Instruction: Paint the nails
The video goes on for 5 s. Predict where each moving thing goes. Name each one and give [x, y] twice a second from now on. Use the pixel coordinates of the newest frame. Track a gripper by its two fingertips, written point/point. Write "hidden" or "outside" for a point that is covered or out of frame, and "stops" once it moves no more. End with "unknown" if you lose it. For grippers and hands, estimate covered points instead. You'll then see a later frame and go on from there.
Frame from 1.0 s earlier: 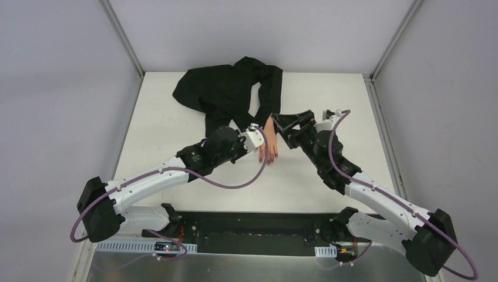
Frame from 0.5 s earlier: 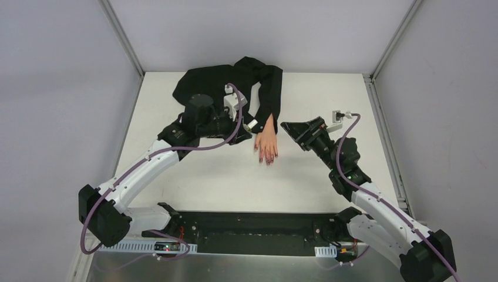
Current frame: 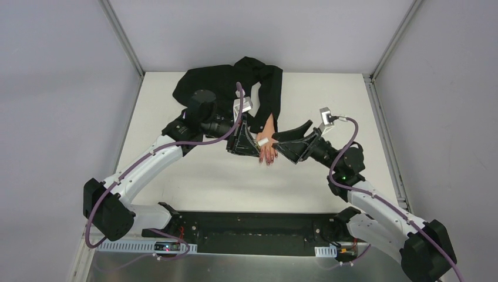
yellow nail polish bottle with white cap: [261, 143] [261, 144] [257, 141] [250, 136] [246, 133] hidden hidden [247, 129] [257, 138] [258, 143] [257, 143]
robot's left gripper: [261, 150]/[262, 152] [261, 151]/[261, 154] [261, 151]/[261, 154] [258, 144]/[258, 147] [243, 135]/[246, 139] [233, 137]/[236, 140] [242, 140]/[245, 144] [245, 135]/[248, 138] [258, 146]/[259, 149] [259, 150]/[259, 153] [258, 151]/[258, 154]
robot's right gripper: [273, 143]/[273, 134] [265, 144]/[265, 137] [261, 140]/[261, 139] [255, 132]/[255, 132] [242, 127]/[243, 127] [235, 130]/[236, 131] [240, 124]/[247, 132] [264, 121]/[271, 127] [266, 140]/[267, 133] [257, 145]/[257, 140] [255, 141]/[256, 140]

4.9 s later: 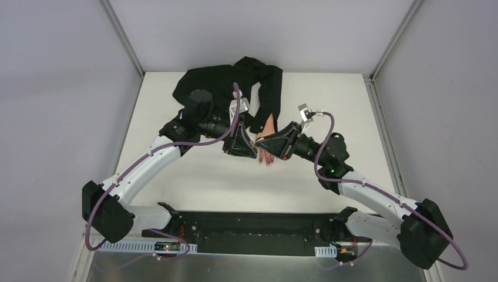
yellow nail polish bottle with white cap: [258, 143] [249, 137] [241, 132] hidden hidden hidden hidden hidden hidden [318, 166] [318, 166]
robot's left gripper: [259, 151]/[258, 154] [252, 140]/[253, 143] [238, 136]/[241, 139] [235, 129]/[249, 147] [200, 111]/[223, 119] [195, 112]/[218, 117] [194, 111]/[218, 117] [194, 111]/[218, 117] [186, 115]/[210, 118] [166, 128]/[188, 123] [149, 139]/[173, 133]
robot's right gripper: [255, 141]/[256, 140] [248, 131]/[248, 130] [238, 131]/[239, 131] [241, 133]/[243, 134] [299, 131]/[300, 132] [320, 157]/[322, 158] [322, 160]/[324, 161] [313, 156]/[329, 166] [303, 150]/[324, 159] [316, 136]/[334, 148] [328, 126]/[345, 135]

